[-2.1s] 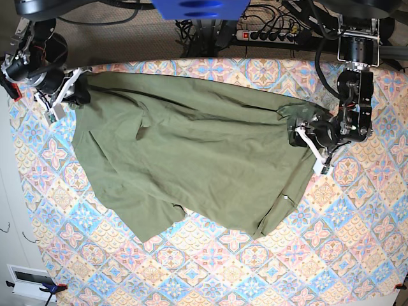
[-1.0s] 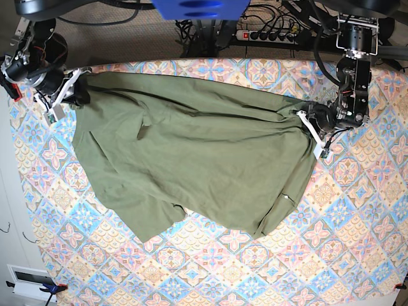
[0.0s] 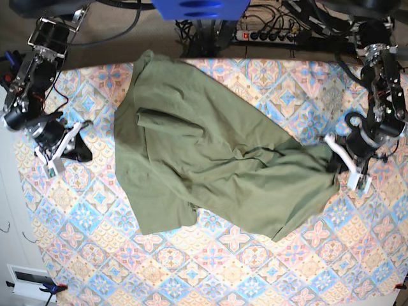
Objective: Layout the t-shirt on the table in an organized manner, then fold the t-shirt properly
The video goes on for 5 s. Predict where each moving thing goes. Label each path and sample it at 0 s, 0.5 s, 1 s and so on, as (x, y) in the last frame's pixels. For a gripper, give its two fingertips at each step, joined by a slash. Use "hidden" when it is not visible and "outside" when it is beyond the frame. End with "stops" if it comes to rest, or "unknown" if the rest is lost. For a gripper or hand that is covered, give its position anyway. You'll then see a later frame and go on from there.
green t-shirt: (208, 155) (224, 140) (225, 140) (226, 139) (226, 139) (226, 139) (226, 140) (226, 140) (219, 145) (210, 152) (212, 164)
robot's left gripper: (331, 171)/(330, 170) (351, 104)/(349, 104) (354, 98)/(336, 90) (359, 107)/(337, 105) (355, 105)/(333, 106) (333, 119)/(332, 119) (334, 125)/(332, 125) (334, 125)/(333, 125) (334, 126)/(332, 126) (337, 156)/(336, 157) (332, 223)/(331, 223)
robot's right gripper: (90, 153)/(89, 153) (97, 123)/(96, 123) (102, 111)/(96, 114) (102, 111)/(96, 114) (113, 110)/(107, 113) (116, 108)/(110, 111) (142, 100)/(131, 108) (166, 118)/(155, 126) (164, 116)/(157, 120) (132, 156)/(131, 156) (96, 261)/(96, 261)

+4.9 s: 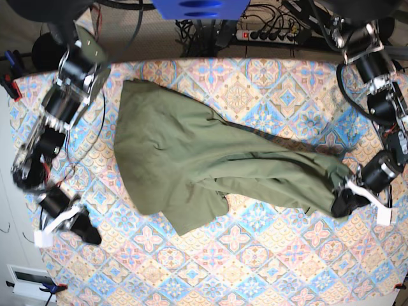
green t-shirt: (212, 161) (212, 173) (217, 172) (219, 171) (219, 171) (219, 171) (220, 171) (220, 171) (220, 174) stops
robot's left gripper: (334, 204)/(333, 204) (316, 226)/(315, 226) (325, 185)/(316, 187) (328, 188)/(311, 190) (332, 186)/(315, 189) (332, 186)/(315, 189) (332, 187)/(315, 189) (332, 186)/(315, 189) (332, 186)/(314, 189) (332, 186)/(314, 189) (328, 186)/(311, 189)
robot's right gripper: (105, 226)/(105, 226) (120, 253)/(119, 253) (142, 171)/(131, 174) (149, 157)/(138, 160) (156, 153)/(146, 156) (143, 157)/(132, 158) (164, 153)/(153, 156) (155, 168)/(153, 169) (153, 166)/(146, 169) (140, 170)/(130, 172) (145, 162)/(137, 164)

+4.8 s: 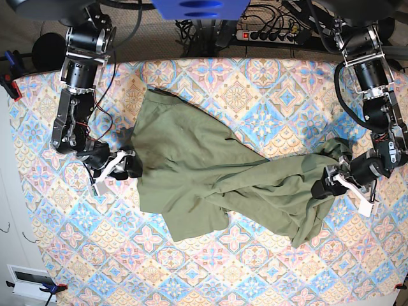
green t-shirt: (219, 175) (219, 175) (216, 178) (216, 178) (217, 178) (218, 180) (213, 196) (195, 216) (192, 202) (184, 196) (183, 195)
robot's left gripper: (331, 186)/(313, 189) (329, 186)/(311, 189) (332, 190)/(315, 194) (332, 188)/(316, 193) (332, 188)/(315, 193) (332, 188)/(315, 193) (332, 188)/(315, 192) (328, 187)/(312, 192) (329, 184)/(312, 189) (325, 175)/(307, 178) (285, 179)/(266, 181)
robot's right gripper: (141, 167)/(129, 169) (142, 158)/(140, 158) (108, 243)/(106, 243) (122, 175)/(115, 176) (144, 166)/(129, 170) (148, 175)/(147, 175) (123, 249)/(122, 250) (95, 262)/(94, 262) (125, 137)/(124, 138) (125, 98)/(124, 99) (112, 101)/(112, 101)

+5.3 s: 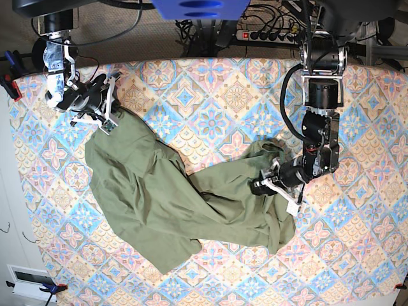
green t-shirt: (182, 194) (189, 187) (213, 173) (208, 163) (204, 161) (204, 161) (204, 161) (204, 161) (204, 161) (207, 160) (208, 157)
robot's left gripper: (263, 184)/(251, 187) (312, 216)/(311, 216) (336, 155)/(335, 155) (352, 156)/(341, 157) (321, 184)/(310, 188) (291, 194)/(281, 198) (308, 195)/(299, 199) (317, 190)/(302, 199) (304, 190)/(301, 192) (335, 192)/(334, 192) (381, 161)/(381, 161)
robot's right gripper: (112, 101)/(112, 101) (109, 107)/(108, 107) (111, 101)/(110, 101) (94, 104)/(93, 105) (96, 97)/(89, 102) (93, 100)/(85, 105) (103, 149)/(96, 154) (141, 169)/(131, 175) (155, 161)/(146, 163) (169, 159)/(164, 160) (166, 158)/(162, 159)

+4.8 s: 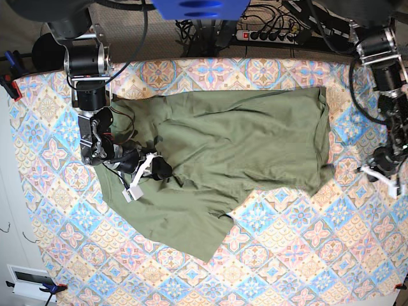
robot's left gripper: (363, 175)/(362, 175) (365, 179)/(364, 179) (310, 173)/(306, 174) (332, 133)/(328, 133) (341, 154)/(337, 156) (320, 155)/(305, 158) (347, 108)/(337, 108) (338, 101)/(328, 102) (334, 99)/(325, 103) (316, 100)/(309, 103) (333, 117)/(333, 117)

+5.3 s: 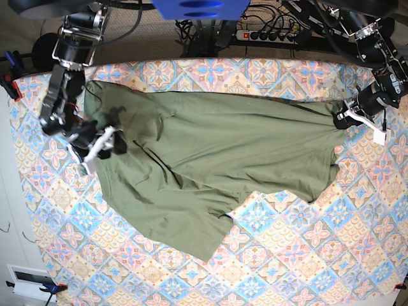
green t-shirt: (207, 158) (205, 157) (204, 159) (202, 164) (199, 164) (198, 163) (198, 162) stops
robot's left gripper: (335, 121)/(335, 122) (335, 122)/(335, 122) (335, 120)/(335, 121) (336, 132)/(336, 132) (339, 164)/(338, 164) (349, 153)/(348, 153) (351, 148)/(350, 148) (351, 149)/(350, 149) (351, 152)/(351, 152) (351, 152)/(351, 152) (353, 159)/(352, 159)
robot's right gripper: (130, 143)/(117, 148) (110, 125)/(96, 128) (111, 111)/(100, 114) (84, 121)/(83, 121) (45, 154)/(44, 154) (81, 121)/(69, 121) (95, 107)/(84, 106) (118, 107)/(108, 106) (105, 107)/(105, 107) (107, 108)/(100, 107) (106, 118)/(105, 118)

